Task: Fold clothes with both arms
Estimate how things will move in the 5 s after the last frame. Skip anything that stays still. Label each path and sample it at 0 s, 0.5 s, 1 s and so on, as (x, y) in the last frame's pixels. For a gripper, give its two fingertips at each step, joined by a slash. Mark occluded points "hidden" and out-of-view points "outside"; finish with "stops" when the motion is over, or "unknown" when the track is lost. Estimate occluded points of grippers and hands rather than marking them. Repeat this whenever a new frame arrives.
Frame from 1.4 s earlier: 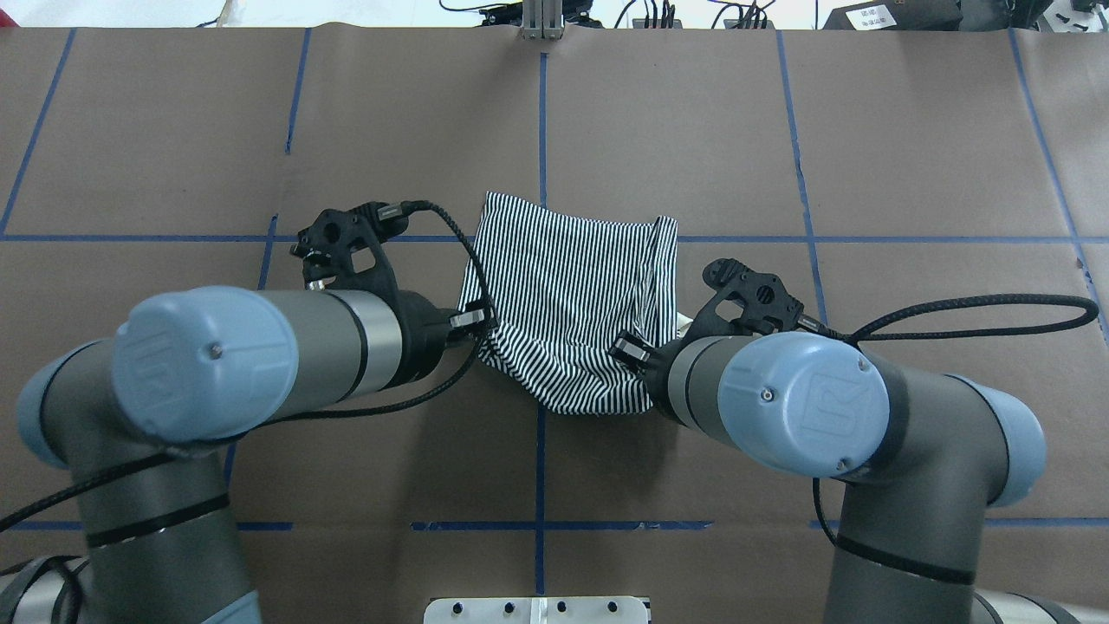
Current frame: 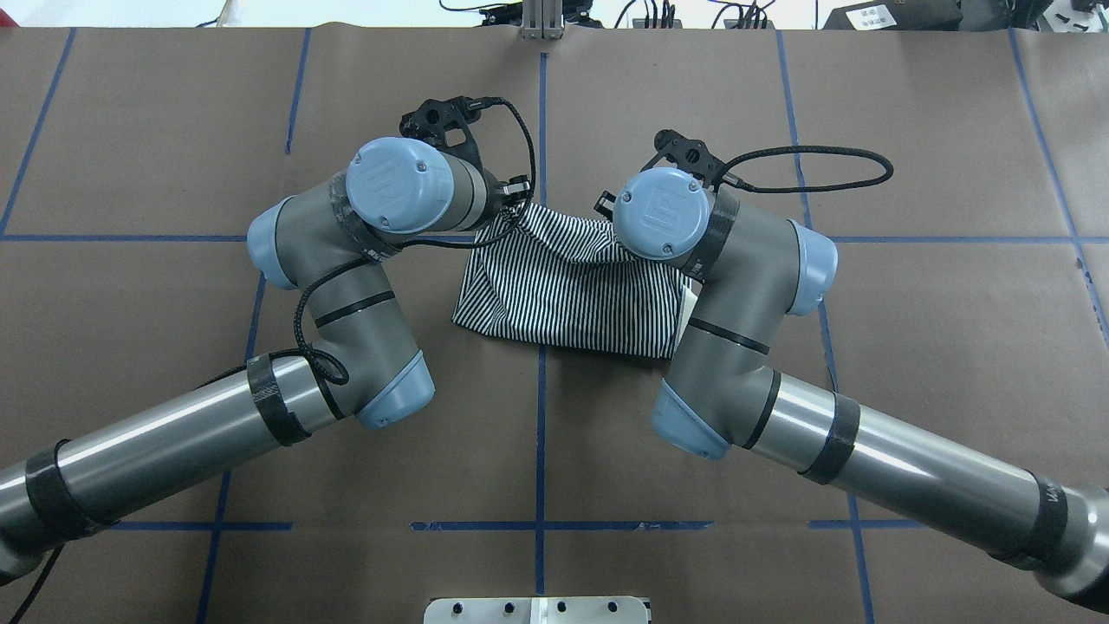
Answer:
striped shirt: (577, 283) (579, 279) (580, 276) (582, 273) (581, 270) (580, 270) (580, 270) (581, 270) (581, 269) (582, 268) (586, 262)
robot's left gripper: (502, 203)/(504, 202) (500, 206)/(502, 206) (496, 209)/(498, 208) (487, 211)/(501, 207) (426, 189)/(478, 187) (384, 169)/(441, 170) stops
robot's right gripper: (637, 230)/(640, 232) (636, 223)/(639, 225) (650, 214)/(653, 215) (652, 213)/(656, 216) (599, 195)/(651, 215) (564, 238)/(626, 245) (573, 278)/(634, 273) (583, 284)/(643, 277) (596, 265)/(656, 258) (614, 216)/(673, 209) (642, 159)/(702, 151)

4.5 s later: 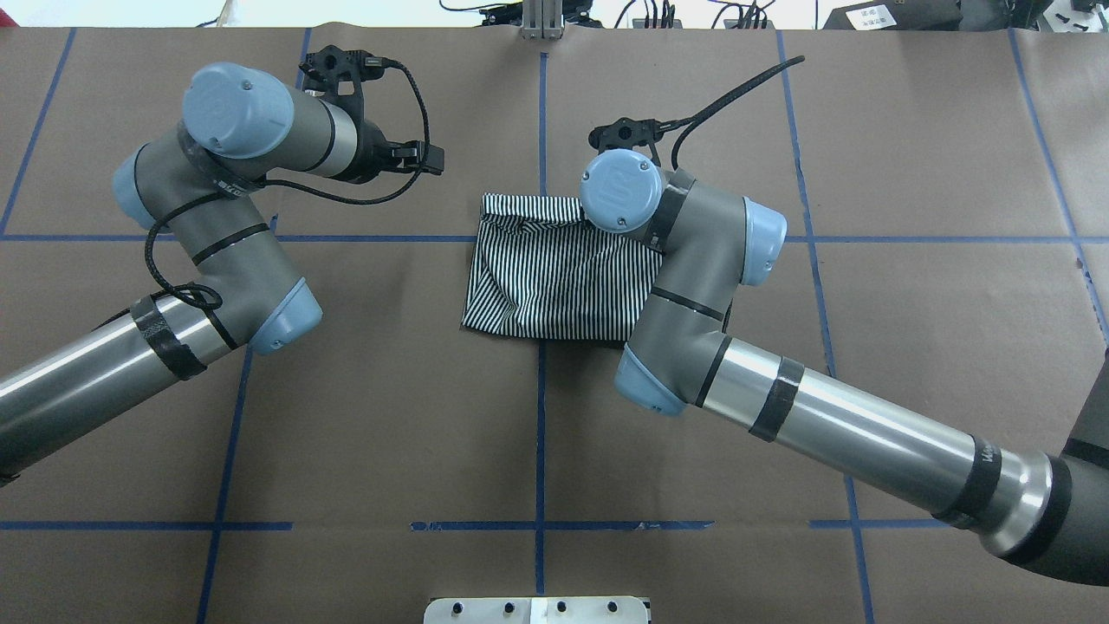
robot's left gripper: (381, 168)/(438, 168) (384, 170)/(441, 169) (416, 194)/(474, 189) (478, 237)/(537, 230) (486, 230)/(545, 224) (460, 195)/(517, 188) (439, 156)/(496, 150) (440, 146)/(501, 140) (307, 119)/(377, 129) (43, 84)/(119, 116) outside
robot's right gripper: (613, 219)/(672, 212) (641, 161)/(702, 154) (641, 122)/(705, 117) (649, 123)/(713, 118) (655, 126)/(719, 122) (660, 131)/(725, 126) (664, 133)/(727, 129) (668, 136)/(731, 132) (785, 121)/(853, 111) (1036, 164)/(1106, 139) outside

